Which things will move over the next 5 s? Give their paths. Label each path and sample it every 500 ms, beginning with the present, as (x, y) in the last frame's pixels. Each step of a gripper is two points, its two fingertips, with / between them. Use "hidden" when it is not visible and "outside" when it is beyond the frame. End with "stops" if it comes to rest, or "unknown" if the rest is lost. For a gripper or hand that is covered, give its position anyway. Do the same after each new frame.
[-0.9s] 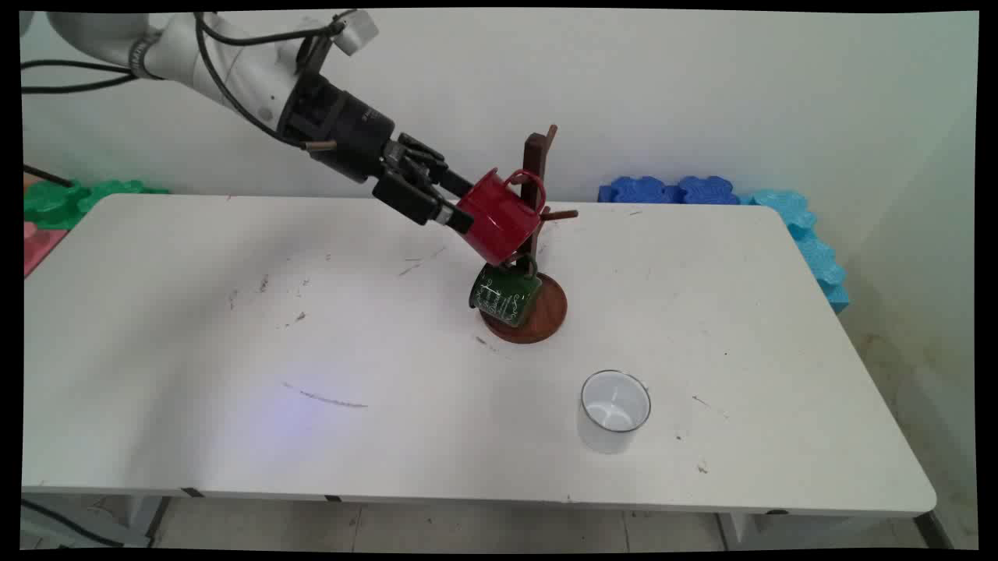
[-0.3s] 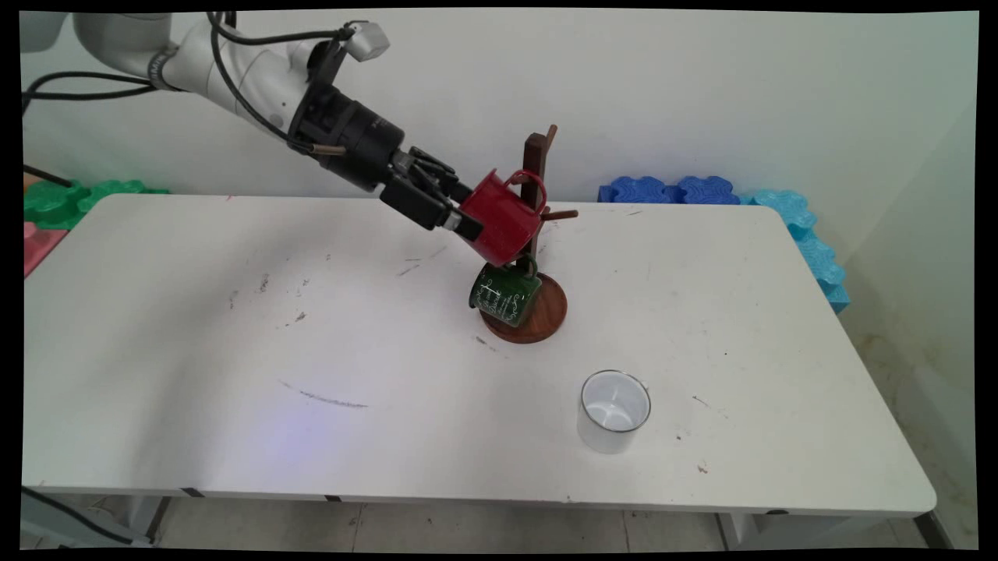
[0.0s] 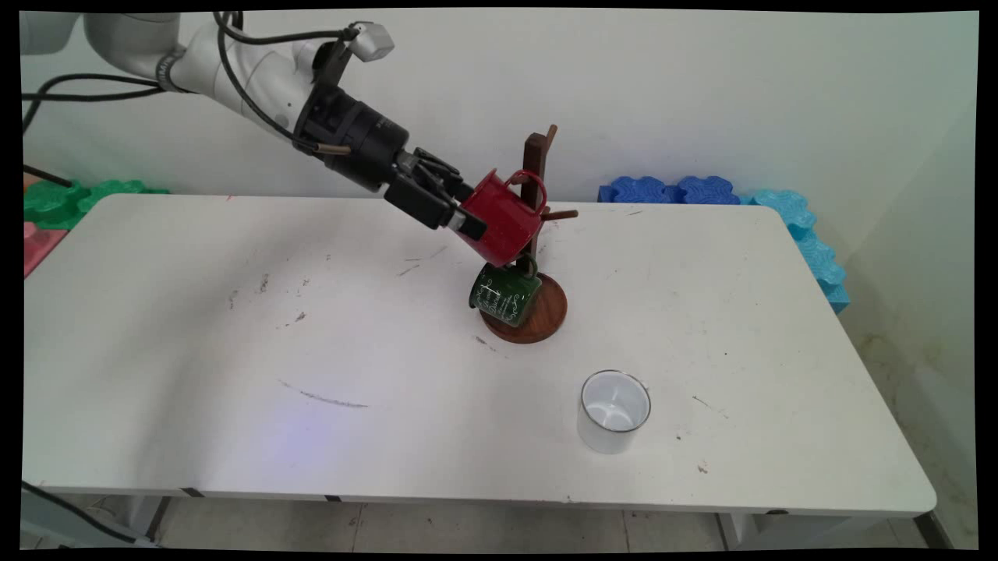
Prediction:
red mug: (501, 218) (511, 221) (519, 223) (522, 224) (527, 226) (532, 230) (533, 235) stops
wooden mug tree: (529, 254) (540, 254) (548, 256) (549, 261) (548, 264) (547, 265) stops
green patterned mug: (505, 293) (512, 292) (519, 294) (524, 301) (527, 305) (530, 308) (532, 312) (536, 316) stops
black robot gripper: (483, 232)/(490, 207) (495, 225)/(498, 212) (503, 222)/(505, 215) (506, 223)/(508, 216) (511, 225)/(513, 218) (515, 229)/(516, 222) (518, 234)/(519, 228) (519, 234)/(521, 228) stops

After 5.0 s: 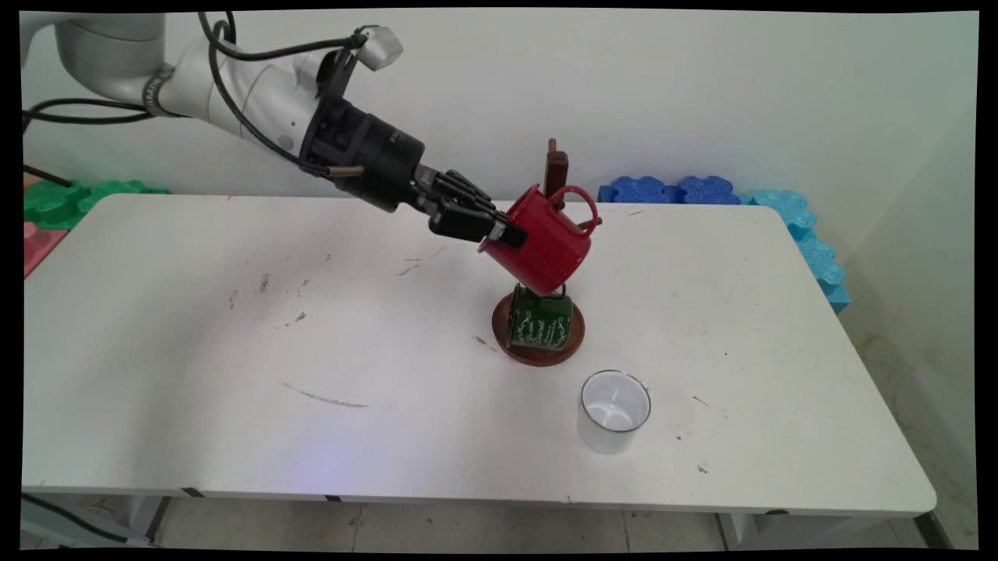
red mug: (540, 240) (542, 245) (541, 254) (527, 262) (492, 267) (444, 266) (401, 262) (379, 258) (382, 259) (399, 267) (411, 271)
black robot gripper: (524, 240)/(526, 234) (527, 245)/(528, 239) (524, 254)/(526, 248) (509, 264)/(510, 258) (471, 271)/(473, 265) (422, 273)/(424, 266) (382, 272)/(385, 265) (363, 271)/(366, 265) (368, 274)/(371, 268) (385, 283)/(388, 277) (400, 290)/(402, 284)

